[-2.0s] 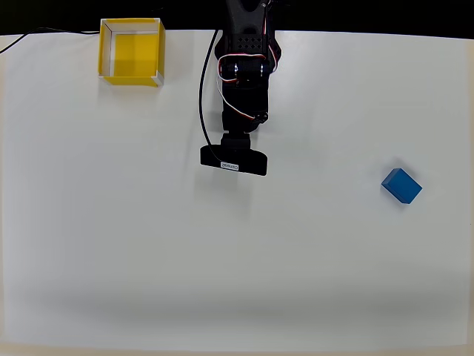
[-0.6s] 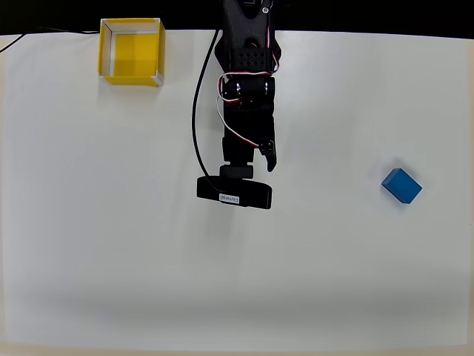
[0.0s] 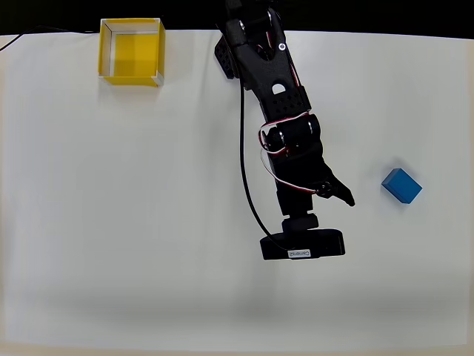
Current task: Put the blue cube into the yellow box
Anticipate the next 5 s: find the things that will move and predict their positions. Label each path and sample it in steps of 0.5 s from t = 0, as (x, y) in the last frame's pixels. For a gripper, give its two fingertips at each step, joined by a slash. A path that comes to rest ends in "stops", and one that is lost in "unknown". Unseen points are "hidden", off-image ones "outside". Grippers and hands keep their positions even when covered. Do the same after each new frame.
blue cube: (401, 186) (401, 186) (401, 186) (401, 186) (399, 188) (397, 190) (394, 191) (367, 253) (218, 269) (110, 204) (92, 93)
gripper: (304, 219)/(347, 211) (366, 219)/(404, 199) (389, 206)/(422, 183) (391, 204)/(424, 182) (395, 198)/(421, 178) (396, 199)/(411, 186) (387, 207)/(401, 194) (354, 269)/(372, 258) (213, 306)/(237, 307) (57, 182)/(74, 202) (60, 55)/(62, 79)

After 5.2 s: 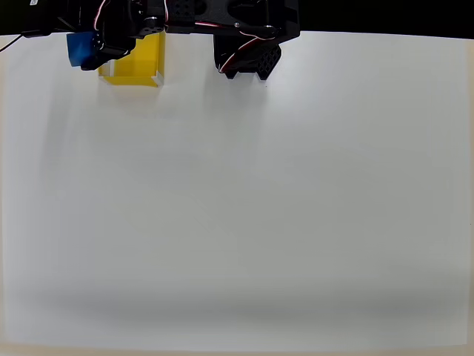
blue cube: (84, 48) (110, 37) (121, 34) (123, 36) (124, 38) (137, 54) (140, 59) stops
gripper: (81, 41)/(80, 64) (116, 33)/(111, 54) (131, 26)/(125, 46) (130, 30)/(125, 49) (126, 31)/(121, 49) (129, 31)/(119, 56) (130, 31)/(129, 35) (127, 102)/(127, 102) (193, 165)/(193, 165) (223, 158)/(223, 158) (237, 136)/(237, 136)

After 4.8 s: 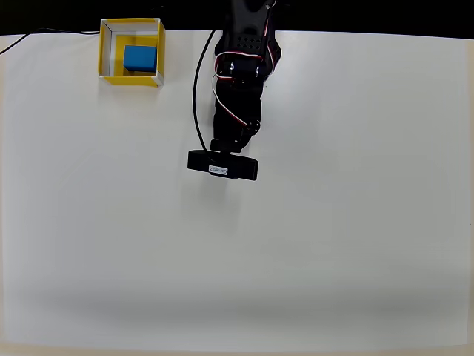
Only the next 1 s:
gripper: (230, 150)/(230, 150) (236, 132)/(238, 132) (237, 132)/(238, 132)

